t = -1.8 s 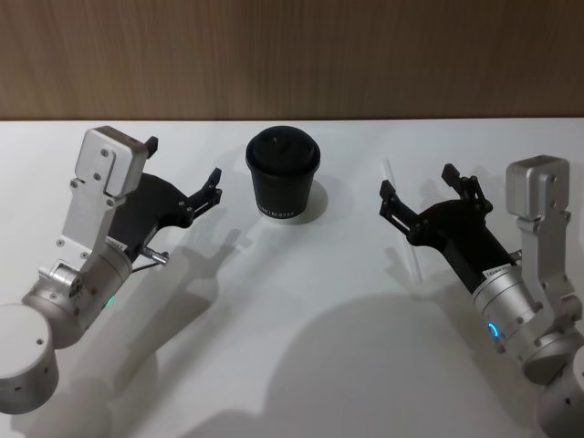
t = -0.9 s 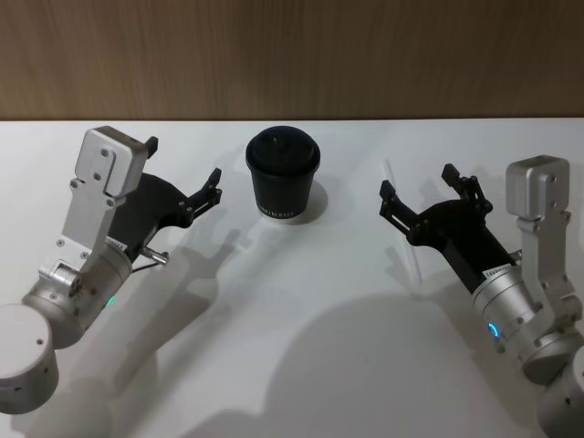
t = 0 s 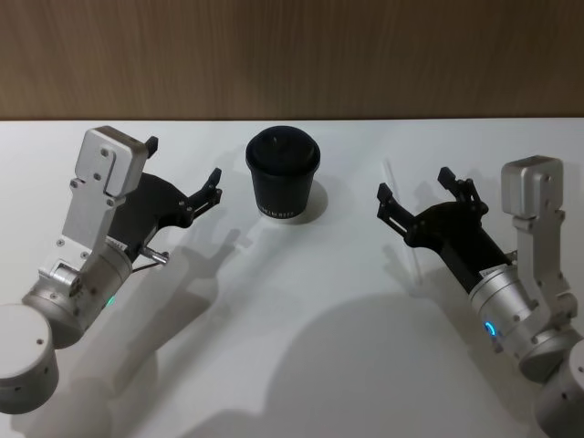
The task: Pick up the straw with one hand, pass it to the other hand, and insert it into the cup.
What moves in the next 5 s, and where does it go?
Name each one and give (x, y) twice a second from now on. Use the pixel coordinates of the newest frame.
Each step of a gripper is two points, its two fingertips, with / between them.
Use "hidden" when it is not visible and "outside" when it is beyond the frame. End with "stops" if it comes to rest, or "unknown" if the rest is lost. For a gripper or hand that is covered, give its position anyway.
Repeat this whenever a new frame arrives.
robot's right gripper: (384, 188)/(443, 171) (375, 203)/(431, 188) (373, 214)/(429, 196) (373, 222)/(429, 203) (377, 228)/(432, 211) (378, 235)/(433, 219) (377, 237)/(432, 221) (377, 240)/(429, 224) (383, 238)/(421, 227) (386, 238)/(418, 228) (389, 238)/(416, 230)

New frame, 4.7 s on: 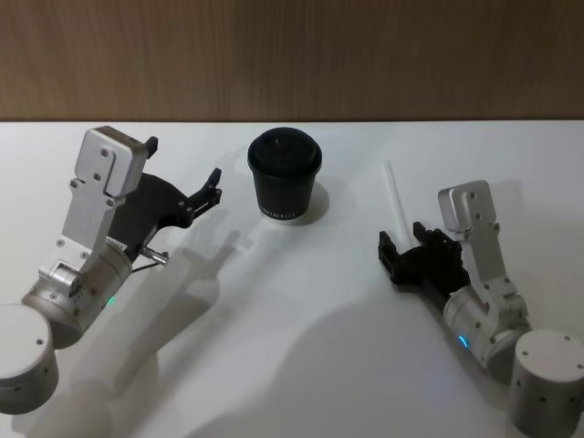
translucent white straw: (402, 221) (402, 221) (402, 221) (402, 221) (399, 223) (394, 221) (403, 199) (411, 144) (397, 112) (352, 118) (320, 120)
robot's right gripper: (387, 238)/(417, 229) (390, 238)/(415, 230) (393, 238)/(413, 232) (396, 237)/(411, 233) (399, 237)/(409, 234) (401, 237)/(407, 235) (413, 216)/(415, 216) (432, 175)/(435, 174) (424, 146)/(426, 145) (388, 151)/(390, 149) (346, 168)/(348, 166)

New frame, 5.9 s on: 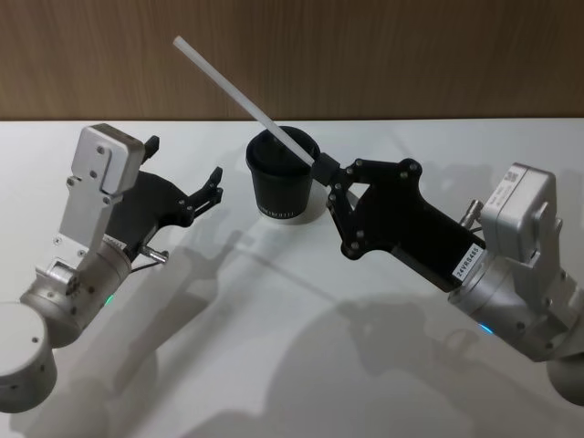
robot's left gripper: (156, 139)/(217, 170) (165, 130)/(225, 158) (182, 114)/(237, 138) (200, 98)/(243, 120) (208, 93)/(235, 124) (194, 95)/(218, 125) (212, 83)/(237, 103) (228, 78)/(255, 94) (238, 75)/(260, 87) (244, 79)/(253, 84) (245, 84)/(247, 85)

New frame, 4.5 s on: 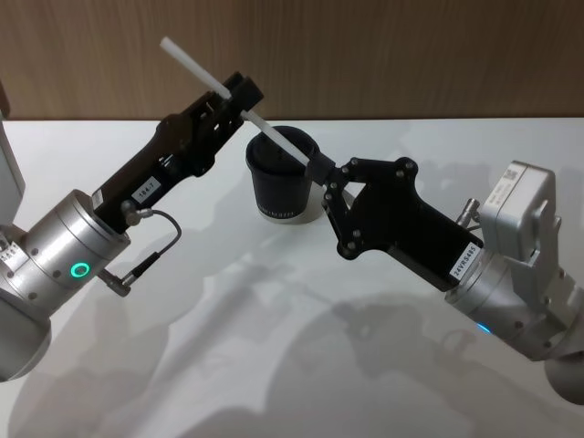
translucent white straw: (260, 121) (258, 124) (257, 124) (258, 124) (253, 107) (241, 80) (239, 69) (242, 64) (248, 65) (253, 72) (261, 84)
robot's left gripper: (244, 79)/(253, 84) (245, 84)/(247, 85) (245, 84)/(246, 85) (249, 86)/(250, 87) (247, 71)/(249, 72) (241, 46)/(244, 47) (237, 30)/(240, 32) (244, 33)/(247, 34) (252, 34)/(255, 36) (257, 41)/(260, 43) (264, 49)/(267, 51)
robot's right gripper: (311, 161)/(313, 158) (311, 161)/(313, 158) (300, 167)/(316, 147) (285, 182)/(327, 130) (279, 192)/(335, 123) stops

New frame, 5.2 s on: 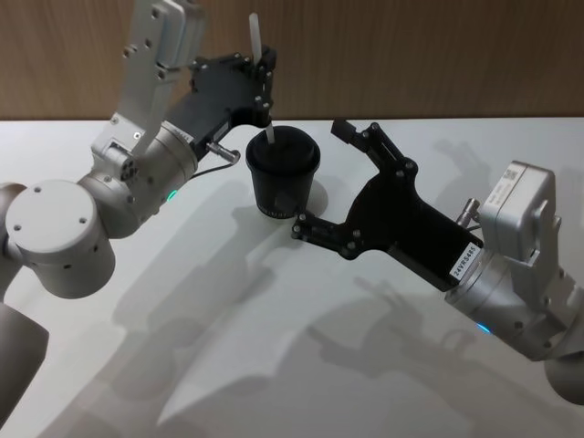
translucent white straw: (264, 89) (264, 94) (264, 99) (265, 105) (264, 131) stops
robot's left gripper: (267, 52)/(270, 53) (269, 57)/(272, 59) (270, 62)/(272, 64) (268, 70)/(273, 73) (258, 65)/(287, 81) (246, 66)/(301, 97) (239, 84)/(295, 117) (234, 87)/(291, 119) (240, 85)/(298, 118) (238, 101)/(294, 134) (232, 109)/(288, 141)
robot's right gripper: (279, 192)/(335, 123) (279, 192)/(335, 122) (279, 192)/(335, 123) (279, 192)/(335, 123) (279, 192)/(335, 122) (283, 180)/(340, 114) (301, 126)/(366, 83) (315, 103)/(379, 85) (315, 118)/(377, 106) (315, 114)/(379, 102) (316, 107)/(381, 95)

